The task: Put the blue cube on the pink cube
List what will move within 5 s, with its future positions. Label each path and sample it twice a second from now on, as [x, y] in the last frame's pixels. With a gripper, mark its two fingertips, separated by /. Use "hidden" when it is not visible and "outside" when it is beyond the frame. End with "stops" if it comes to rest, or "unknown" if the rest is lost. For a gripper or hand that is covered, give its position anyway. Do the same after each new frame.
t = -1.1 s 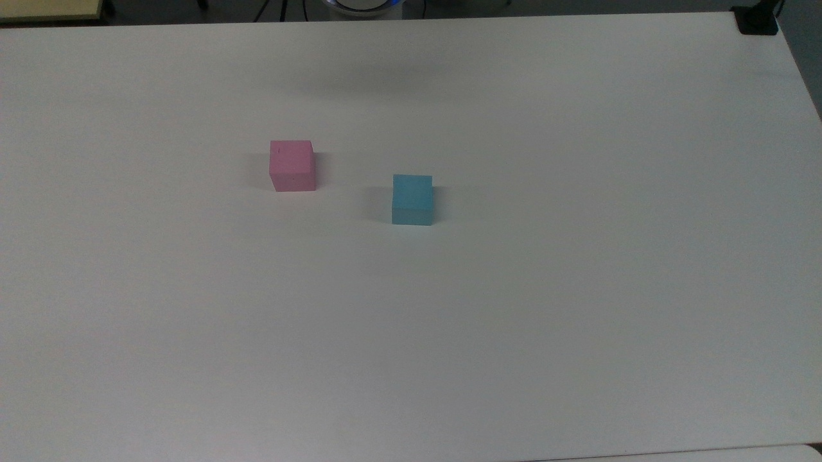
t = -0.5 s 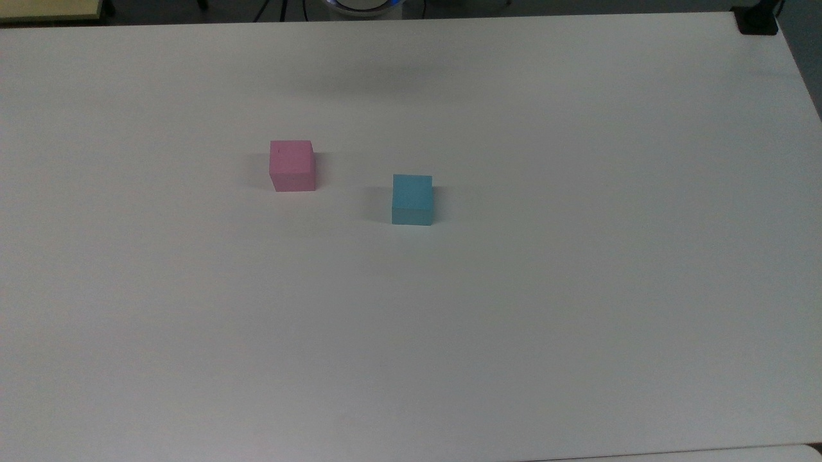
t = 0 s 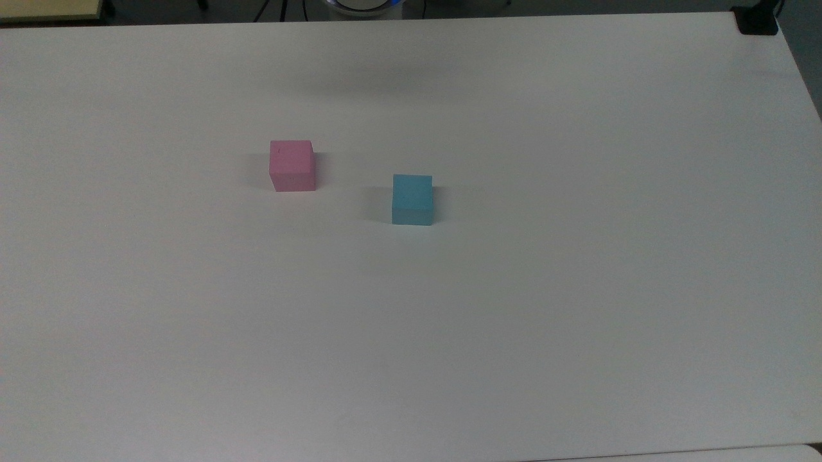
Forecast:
blue cube: [412, 200] [412, 200] [412, 200] [412, 200] [412, 200] [412, 200] [409, 198] [403, 195] [355, 163] [290, 141] [284, 142]
gripper: outside outside [220, 6]/outside [329, 88]/[395, 78] [377, 155]/[436, 154] [382, 180]/[436, 185] [388, 188]/[440, 197] [395, 192]/[430, 201] [334, 141]/[373, 148] [271, 133]/[308, 136] [265, 137]/[304, 140]

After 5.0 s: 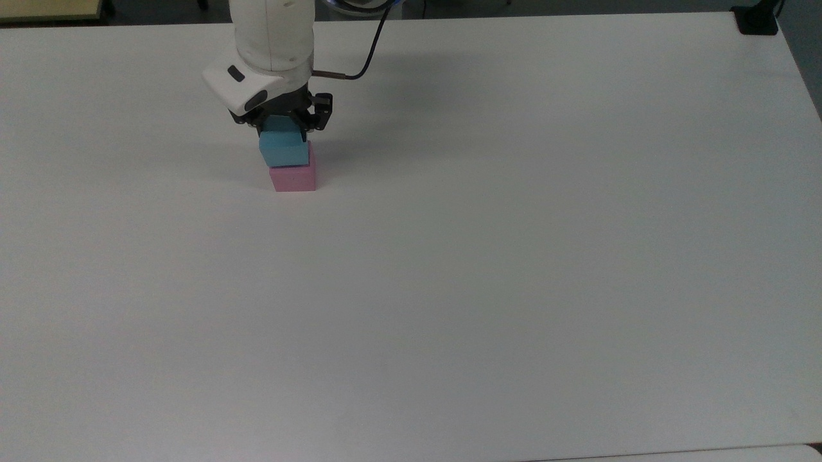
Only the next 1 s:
gripper: [265, 137]/[303, 140] [259, 140]/[316, 144] [244, 83]/[308, 89]

